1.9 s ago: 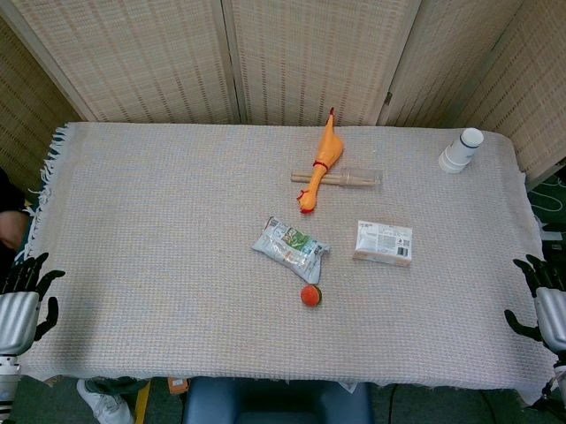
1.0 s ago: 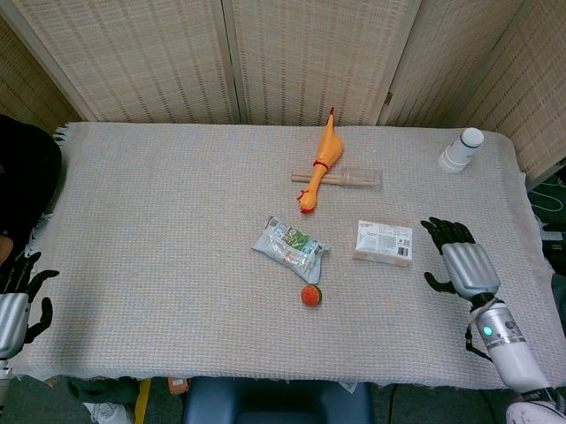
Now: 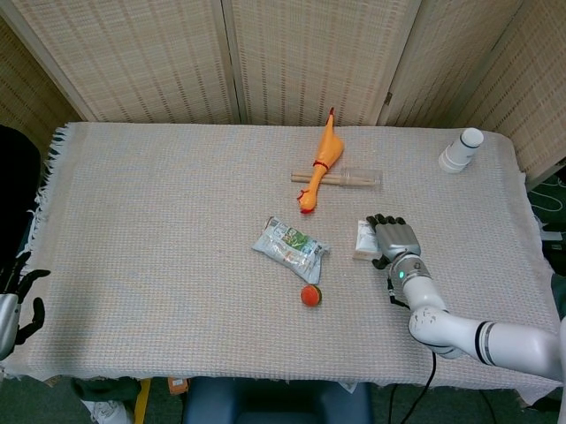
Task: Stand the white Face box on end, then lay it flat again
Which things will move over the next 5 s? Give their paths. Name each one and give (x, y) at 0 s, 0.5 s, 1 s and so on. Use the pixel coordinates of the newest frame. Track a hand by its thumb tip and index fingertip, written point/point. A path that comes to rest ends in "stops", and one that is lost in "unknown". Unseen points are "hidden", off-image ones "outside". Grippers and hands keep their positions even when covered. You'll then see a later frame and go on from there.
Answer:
white Face tissue box: (383, 243) (383, 243) (383, 244) (371, 238) (357, 221) (374, 232) (375, 242) (378, 252) (384, 256) stops
left robot hand: (38, 299)/(50, 272) (34, 298)/(46, 271) (33, 298)/(44, 271) (34, 298)/(46, 272) (37, 299)/(48, 272) (34, 297)/(45, 271) (32, 297)/(44, 270) (32, 297)/(43, 270) (32, 298)/(43, 270) (31, 298)/(43, 270) (27, 298)/(38, 270)
right robot hand: (374, 261)/(368, 218) (369, 257)/(364, 216) (363, 255)/(358, 216) (354, 248)/(351, 212) (352, 229)/(355, 190) (374, 238)/(378, 201) (376, 249)/(377, 212) (381, 262)/(381, 219) (390, 276)/(388, 224) (397, 279)/(398, 216) (387, 280)/(386, 212)

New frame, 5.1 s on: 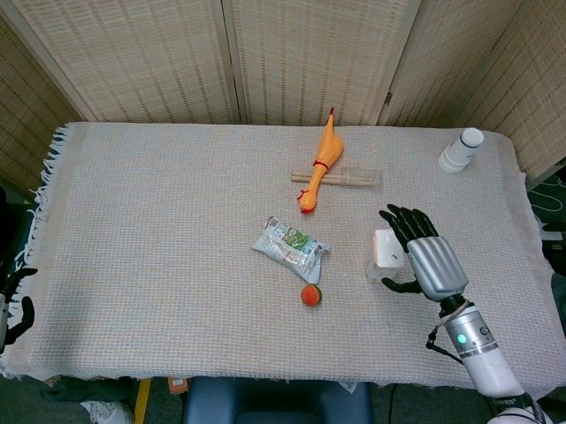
white Face tissue box: (385, 256) (385, 256) (385, 256) (385, 256) (385, 256) (385, 256) (381, 251) (374, 238) (372, 227) (364, 238) (364, 245)
right robot hand: (383, 280)/(380, 212) (405, 284)/(395, 222) (398, 275)/(387, 216) (389, 273)/(378, 216) (384, 274)/(372, 219) (382, 273)/(372, 225) (378, 266)/(371, 226) (377, 252)/(374, 214) (386, 240)/(390, 204) (378, 248)/(377, 214) (381, 258)/(377, 223)

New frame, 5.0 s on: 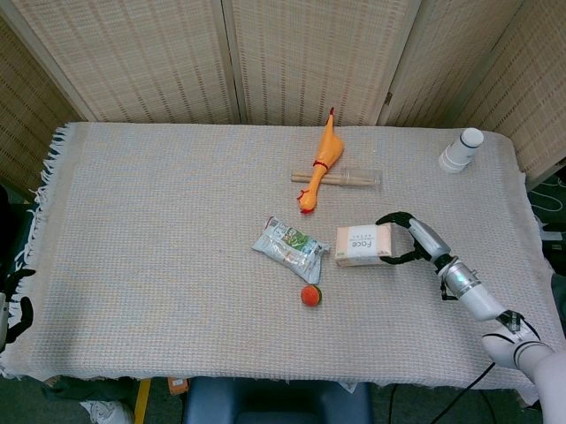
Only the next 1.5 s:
white Face tissue box: (364, 245) (373, 249) (380, 246) (380, 246)
right robot hand: (381, 258)/(377, 223) (391, 266)/(386, 226) (397, 269)/(394, 217) (399, 273)/(398, 218)

